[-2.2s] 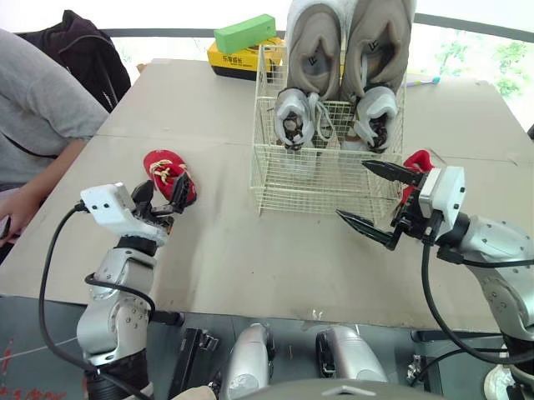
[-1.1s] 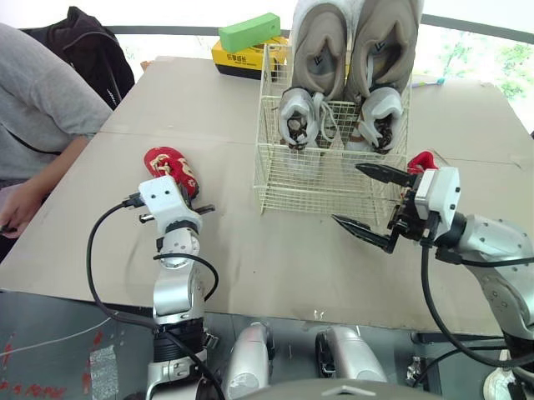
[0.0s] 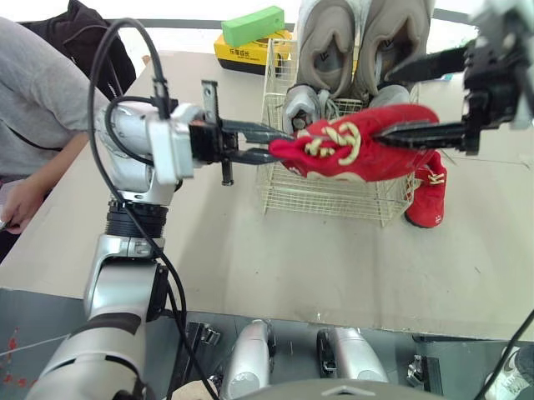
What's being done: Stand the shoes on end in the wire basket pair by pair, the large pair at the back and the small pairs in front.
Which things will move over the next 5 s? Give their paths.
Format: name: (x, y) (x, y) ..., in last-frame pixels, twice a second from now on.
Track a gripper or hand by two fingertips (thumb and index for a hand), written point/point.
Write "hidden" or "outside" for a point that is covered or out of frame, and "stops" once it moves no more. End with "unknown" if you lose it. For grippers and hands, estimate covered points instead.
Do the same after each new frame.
small red shoe: (354, 143) (357, 141) (354, 134) (329, 113) (323, 105) (300, 104) (290, 129) (292, 155) (286, 162) (281, 162) (281, 162)
left gripper: (292, 139)/(285, 156) (279, 116)/(278, 148) (276, 107)/(283, 143) (305, 142)/(319, 143) (300, 130)/(306, 132) (276, 126)/(280, 129) (270, 142)/(272, 145) (267, 157)/(273, 172) (262, 146)/(270, 184) (281, 173)/(286, 221) (290, 199)/(294, 250)
right gripper: (384, 78)/(372, 138) (388, 103)/(377, 141) (386, 123)/(375, 141) (360, 121)/(349, 132) (363, 119)/(349, 132) (392, 134)/(369, 168) (407, 185)/(384, 233) (414, 197)/(388, 242) (433, 182)/(402, 214) (438, 168)/(422, 178) (428, 178)/(425, 181)

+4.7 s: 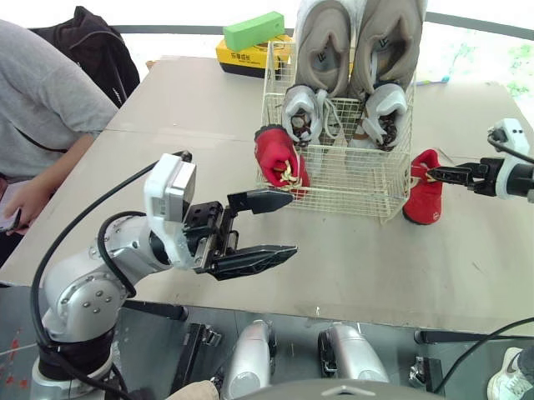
small red shoe: (281, 162) (281, 162) (281, 162) (281, 162) (281, 162) (279, 162) (277, 162) (277, 162) (279, 162) (286, 166) (293, 170)
small red shoe: (424, 187) (424, 187) (406, 162) (387, 138) (369, 123) (350, 145) (332, 166) (329, 171) (331, 171) (356, 171) (381, 171)
left gripper: (294, 197)/(298, 248) (287, 200)/(292, 252) (279, 200)/(287, 250) (270, 199)/(283, 248) (263, 201)/(278, 247) (257, 209)/(272, 250) (251, 217)/(266, 252) (254, 220)/(272, 260) (259, 223)/(279, 269) (255, 222)/(272, 265) (250, 221)/(264, 261)
right gripper: (431, 169)/(426, 173) (426, 183)/(424, 187) (417, 162)/(411, 169) (408, 142)/(398, 150) (399, 131)/(385, 143) (389, 160)/(372, 177) (379, 190)/(358, 211) (361, 179)/(345, 195) (340, 157)/(333, 167) (370, 163)/(363, 170) (399, 169)/(392, 173)
human hand: (6, 213)/(8, 233) (3, 215)/(5, 234) (2, 217)/(5, 236) (1, 220)/(5, 237) (1, 222)/(5, 239) (1, 224)/(4, 240) (1, 226)/(3, 242) (2, 223)/(5, 239) (3, 218)/(8, 234) stops

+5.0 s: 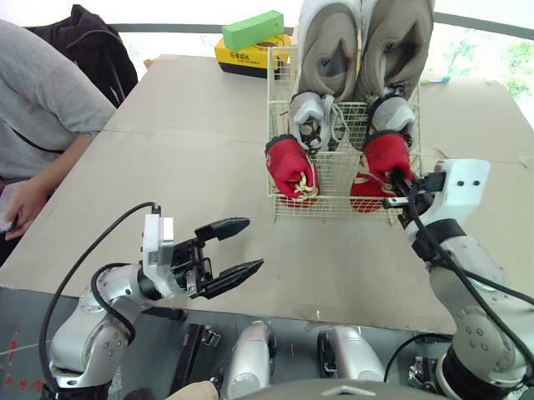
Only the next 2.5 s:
small red shoe: (381, 171) (384, 171) (387, 165) (381, 162) (369, 162) (369, 162)
left gripper: (250, 221)/(264, 261) (249, 221)/(263, 262) (248, 222)/(263, 262) (250, 222)/(266, 258) (244, 230)/(262, 259) (229, 243)/(250, 271)
right gripper: (399, 169)/(392, 173) (401, 171)/(395, 174) (400, 166)/(394, 169) (419, 167)/(403, 176) (453, 195)/(425, 216) (461, 225)/(436, 253)

